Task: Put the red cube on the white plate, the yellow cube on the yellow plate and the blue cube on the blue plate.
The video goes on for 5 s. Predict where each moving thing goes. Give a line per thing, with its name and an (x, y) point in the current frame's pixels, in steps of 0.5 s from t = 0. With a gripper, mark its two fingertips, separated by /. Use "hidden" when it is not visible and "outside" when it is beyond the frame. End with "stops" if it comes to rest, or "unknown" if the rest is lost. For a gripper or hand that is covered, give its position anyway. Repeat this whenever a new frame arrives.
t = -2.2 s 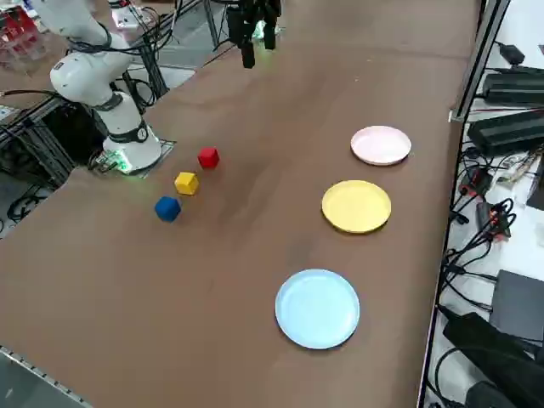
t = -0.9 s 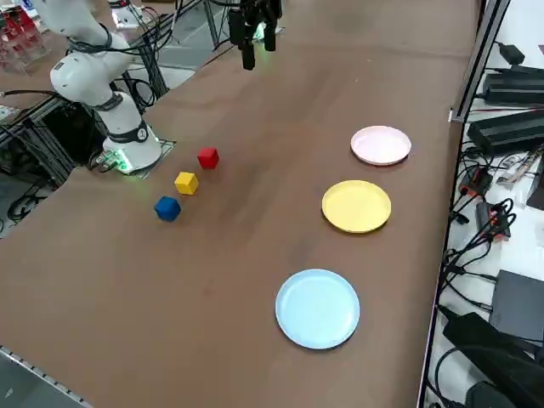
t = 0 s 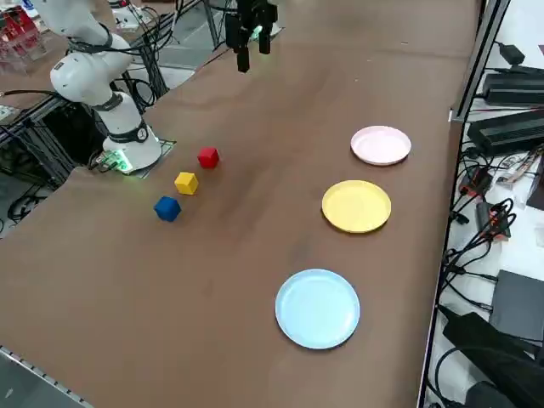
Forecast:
red cube: (208, 157) (208, 157) (208, 157) (208, 157) (208, 157) (208, 157) (208, 157) (208, 157) (208, 157) (207, 158) (223, 150)
gripper: (243, 71)/(265, 54) (225, 86)/(245, 70) (218, 119)/(233, 102) (203, 140)/(217, 123) (195, 157)/(208, 141) (200, 161)/(212, 145) (200, 162)/(212, 146) (202, 165)/(214, 148) (202, 166)/(213, 150) (201, 169)/(211, 155) (206, 166)/(214, 155)

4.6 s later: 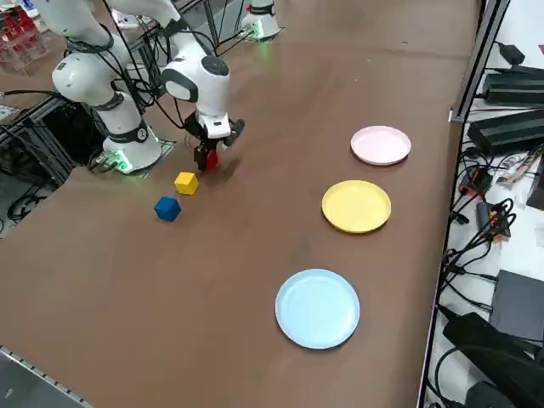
red cube: (207, 158) (229, 148) (250, 138) (309, 135) (358, 134) (375, 138) (377, 140) stops
gripper: (202, 168)/(211, 157) (211, 165)/(219, 154) (243, 149)/(252, 137) (307, 135)/(315, 122) (358, 146)/(365, 132) (376, 151)/(382, 137) (373, 150)/(379, 137) (371, 151)/(376, 138) (371, 152)/(379, 134) (372, 141)/(380, 123) (354, 101)/(366, 83)

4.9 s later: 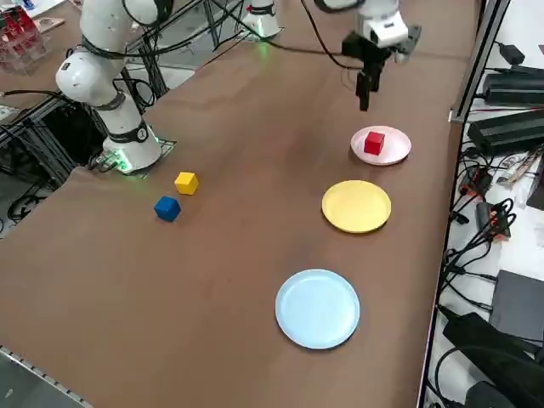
gripper: (363, 110)/(374, 92) (315, 95)/(329, 81) (274, 97)/(292, 80) (239, 121)/(259, 104) (208, 145)/(226, 127) (188, 168)/(206, 148) (187, 178)/(203, 159) (181, 177)/(197, 158) (181, 180)/(197, 162) (181, 184)/(197, 165) (183, 186)/(198, 167)

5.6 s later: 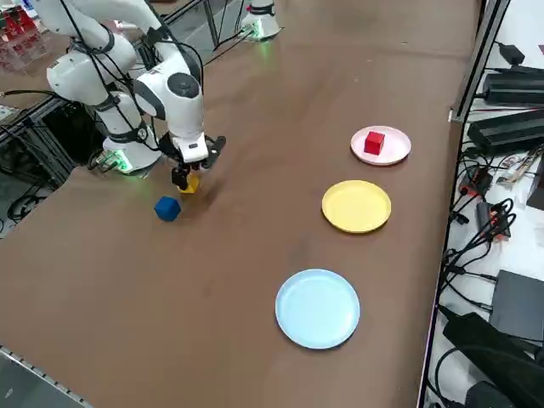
yellow cube: (188, 182) (188, 183) (189, 184) (215, 170) (241, 156) (287, 168) (332, 181) (347, 187) (352, 191) (357, 195) (355, 197)
gripper: (182, 188)/(195, 169) (184, 194)/(195, 176) (185, 195)/(194, 180) (192, 190)/(203, 175) (231, 170)/(244, 156) (289, 182)/(301, 167) (331, 198)/(340, 182) (356, 198)/(365, 182) (354, 204)/(363, 188) (352, 206)/(361, 190) (351, 209)/(359, 194)

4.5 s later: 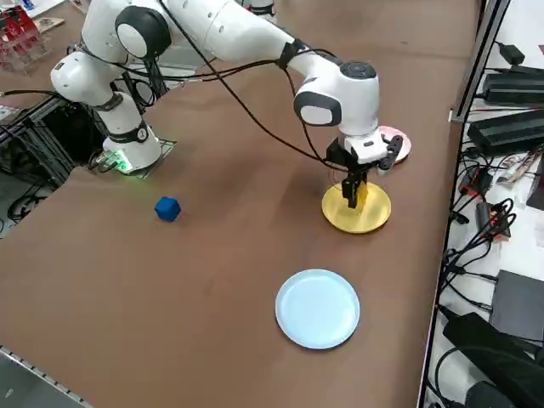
gripper: (352, 206)/(361, 190) (351, 209)/(359, 194) (350, 212)/(358, 196) (349, 212)/(360, 192) (352, 200)/(364, 179) (338, 163)/(352, 142) (278, 126)/(293, 103) (227, 128)/(248, 105) (197, 154)/(220, 131) (182, 181)/(203, 160) (167, 201)/(186, 179)

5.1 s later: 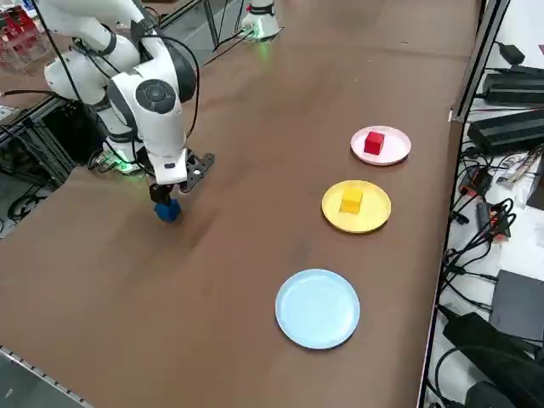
blue cube: (167, 208) (167, 208) (167, 208) (167, 209) (167, 210) (166, 210) (165, 210) (189, 214) (221, 220) (253, 226) (288, 253)
gripper: (166, 204)/(185, 181) (164, 208)/(183, 186) (163, 211)/(182, 190) (159, 214)/(177, 192) (156, 216)/(173, 194) (155, 218)/(173, 197) (157, 221)/(171, 203) (155, 215)/(168, 199) (184, 202)/(198, 186) (235, 232)/(249, 212) (284, 273)/(297, 251)

